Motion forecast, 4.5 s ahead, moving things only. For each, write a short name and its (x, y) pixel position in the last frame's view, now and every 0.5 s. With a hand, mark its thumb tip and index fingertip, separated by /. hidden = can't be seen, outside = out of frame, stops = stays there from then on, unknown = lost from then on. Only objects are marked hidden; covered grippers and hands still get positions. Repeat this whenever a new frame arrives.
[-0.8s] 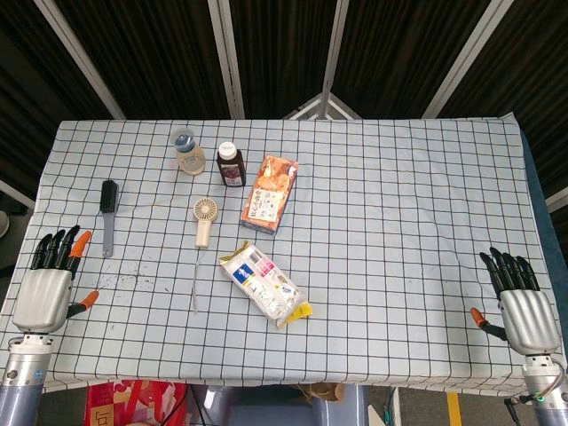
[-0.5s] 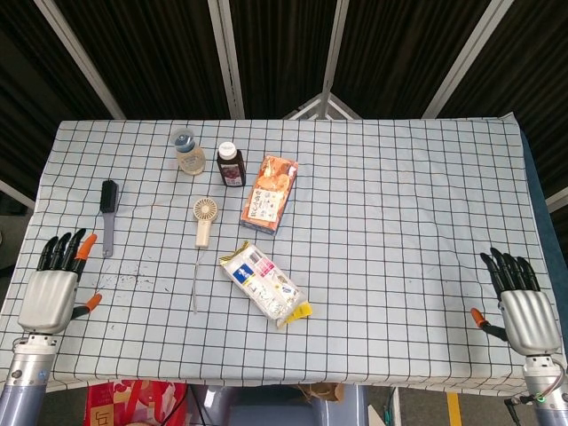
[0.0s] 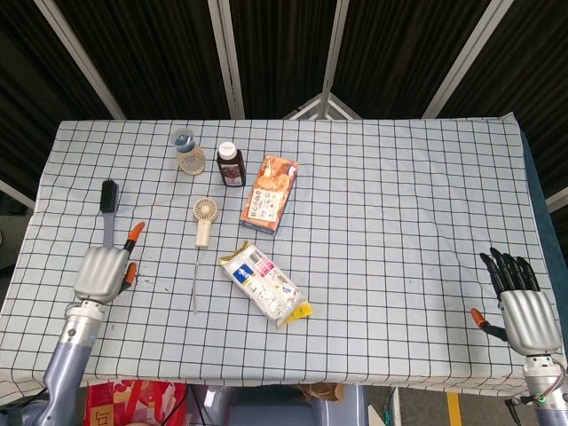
left robot hand: (134, 264)/(143, 223) (168, 260)/(182, 220) (185, 259)/(198, 219) (190, 259)/(203, 219) (193, 258)/(206, 218) (189, 260)/(203, 221) (191, 260)/(203, 219) (194, 256)/(205, 216) (191, 255)/(199, 212) (166, 262)/(169, 209)

